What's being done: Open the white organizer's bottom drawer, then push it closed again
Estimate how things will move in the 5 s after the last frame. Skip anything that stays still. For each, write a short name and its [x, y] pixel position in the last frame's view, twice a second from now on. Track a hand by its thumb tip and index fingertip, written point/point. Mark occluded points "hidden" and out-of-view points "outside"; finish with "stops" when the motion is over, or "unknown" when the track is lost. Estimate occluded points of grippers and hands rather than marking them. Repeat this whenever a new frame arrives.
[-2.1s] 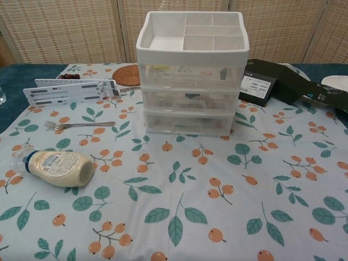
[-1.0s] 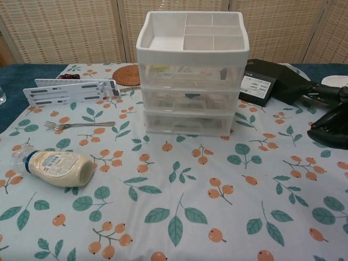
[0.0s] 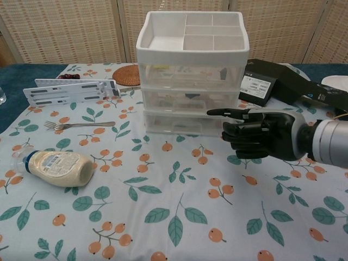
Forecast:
clear plastic drawer: [191, 90] [191, 90] [191, 90] [190, 90] [189, 91] [188, 94] [188, 97] stops
right robot hand: [222, 134]/[207, 113] [206, 129]/[193, 111] [194, 126]/[183, 109] [185, 126]/[175, 109] [180, 128]/[170, 111] [182, 132]/[170, 115] [189, 142]/[176, 122] [214, 140]/[191, 112] [233, 126]/[206, 96] [233, 120]/[209, 93] [225, 122]/[201, 99]

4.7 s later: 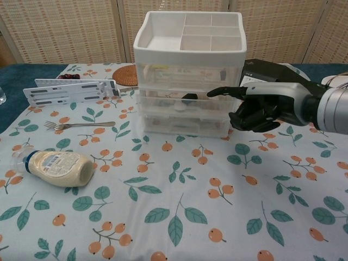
clear plastic drawer: [188, 97] [188, 98] [187, 107] [184, 119] [186, 124] stops
black coffee capsule: [190, 99] [190, 100] [190, 109] [188, 122] [188, 124] stops
right robot hand: [231, 120]/[207, 95] [221, 123]/[197, 103] [223, 132]/[196, 118] [223, 146]/[193, 132] [229, 151]/[196, 130] [229, 134]/[195, 98] [219, 118]/[184, 82] [199, 114]/[166, 90] [191, 121]/[162, 101] [193, 124]/[169, 111] [200, 128]/[178, 117]

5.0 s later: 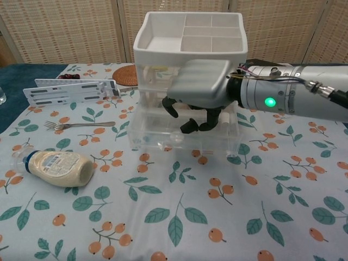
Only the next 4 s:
black coffee capsule: [189, 126] [189, 126] [189, 126] [186, 120] [207, 95] [255, 115] [258, 144] [252, 151] [251, 152]
right robot hand: [200, 128]/[177, 117] [200, 129]/[181, 120] [198, 129]/[186, 122] [195, 124]/[184, 116] [217, 100]/[205, 90] [265, 121]/[253, 109] [266, 150]/[257, 139] [263, 152]/[245, 136] [275, 131]/[250, 105]

